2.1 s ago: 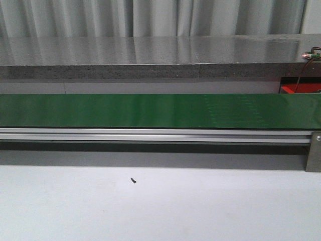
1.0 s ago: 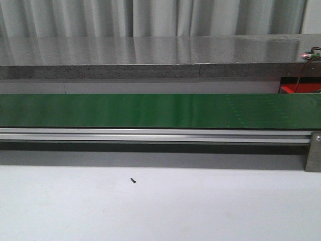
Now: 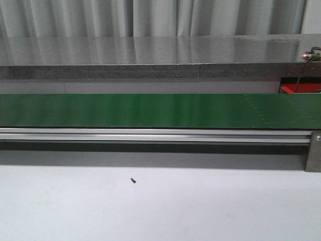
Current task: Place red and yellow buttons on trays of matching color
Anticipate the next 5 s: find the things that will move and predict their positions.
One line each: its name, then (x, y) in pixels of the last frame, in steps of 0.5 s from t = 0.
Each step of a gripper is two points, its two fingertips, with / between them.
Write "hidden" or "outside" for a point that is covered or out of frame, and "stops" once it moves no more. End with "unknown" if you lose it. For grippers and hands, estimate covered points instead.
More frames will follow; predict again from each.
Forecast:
yellow push button: hidden hidden hidden (2, 94) (7, 90) (15, 90) (23, 89) (32, 89) (42, 89) (54, 89) (65, 89)

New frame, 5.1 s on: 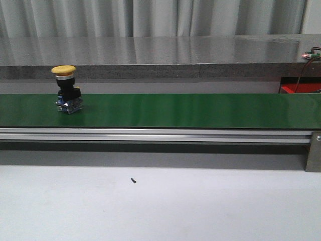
yellow push button: (67, 89) (79, 89) (92, 89) (104, 89) (114, 89) (124, 89) (135, 89) (146, 89) (156, 89) (167, 89) (183, 82)
red push button: hidden hidden hidden (1, 98) (2, 96) (8, 94) (17, 93) (27, 93) (38, 93) (49, 93) (59, 93)
robot's right gripper: outside outside outside outside outside (278, 1)/(309, 6) (220, 32)/(247, 34) (165, 49)/(188, 47) (148, 73)/(170, 68) (159, 79)/(172, 75) (166, 65)/(179, 62)

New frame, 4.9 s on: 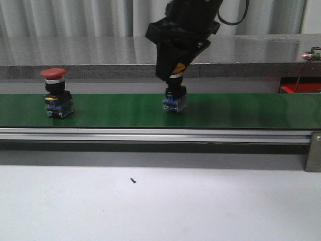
yellow push button: (175, 88) (216, 57) hidden hidden hidden hidden hidden hidden hidden hidden hidden
red push button: (57, 93) (68, 93) (78, 93) (89, 93) (99, 93) (109, 93) (121, 93) (132, 93) (143, 93) (153, 93) (164, 93)
robot's right gripper: (164, 76)/(178, 73) (192, 30)/(208, 29) (276, 33)/(293, 32) outside outside outside outside outside outside outside (286, 29)/(317, 30)

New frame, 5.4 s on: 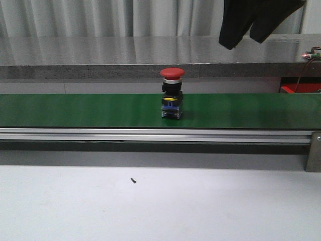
red push button: (173, 93) (182, 93) (192, 93) (203, 93) (248, 58) hidden hidden hidden hidden hidden hidden
robot's right gripper: (233, 43)/(258, 41) (201, 73)/(224, 68) (194, 91)/(216, 87) (196, 89)/(212, 86) (230, 58)/(243, 57) outside outside outside outside outside outside

